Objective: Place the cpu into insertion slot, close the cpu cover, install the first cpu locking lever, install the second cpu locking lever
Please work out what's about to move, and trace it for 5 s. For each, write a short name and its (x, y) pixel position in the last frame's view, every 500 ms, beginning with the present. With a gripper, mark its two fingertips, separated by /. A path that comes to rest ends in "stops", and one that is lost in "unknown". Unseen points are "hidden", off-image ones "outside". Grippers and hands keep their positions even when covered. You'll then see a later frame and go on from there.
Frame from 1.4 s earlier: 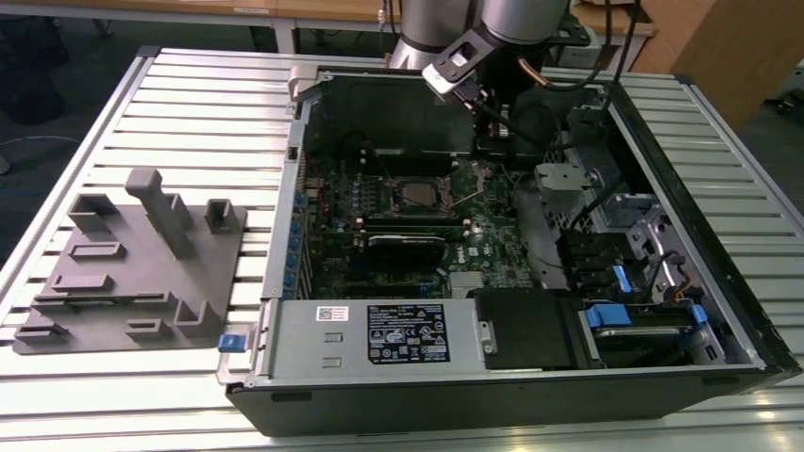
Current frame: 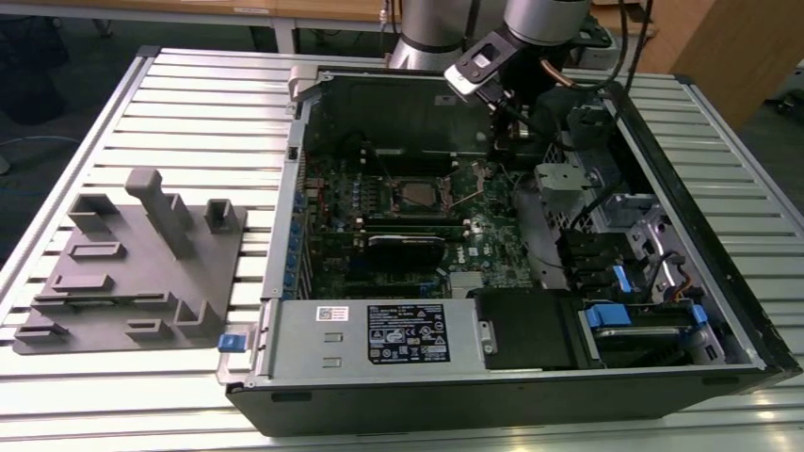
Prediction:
gripper: (496, 158)/(496, 158) (501, 158)/(501, 158) (505, 158)/(504, 158) (505, 159)/(505, 158) (506, 160)/(506, 159) (506, 164)/(506, 163) (504, 168)/(504, 168) (503, 173)/(503, 172) (501, 176)/(501, 176) stops

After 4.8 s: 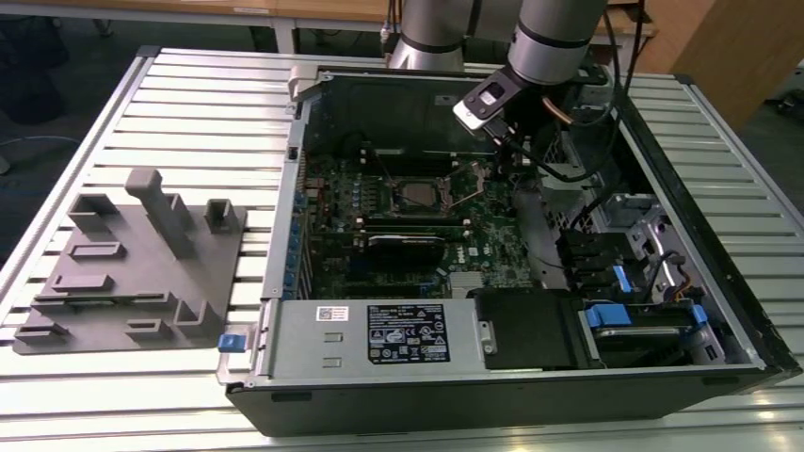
metal cpu cover frame: (465, 185) (464, 184) (463, 183) (462, 182) (461, 181) (453, 183) (444, 186) (435, 190) (425, 193) stops
gripper: (500, 180)/(500, 180) (500, 181)/(499, 180) (497, 181)/(497, 181) (492, 181)/(492, 180) (486, 181)/(485, 180) (477, 180)/(477, 180) (466, 179)/(466, 179) (456, 179)/(456, 178) (452, 179)/(452, 178) stops

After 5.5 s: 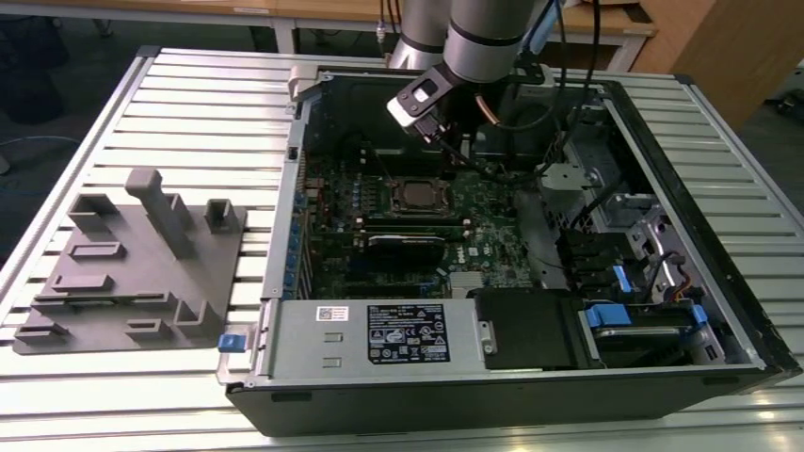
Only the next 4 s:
gripper: (447, 179)/(447, 178) (444, 179)/(444, 179) (435, 180)/(435, 179) (430, 183)/(430, 183) (427, 187)/(427, 187) stops

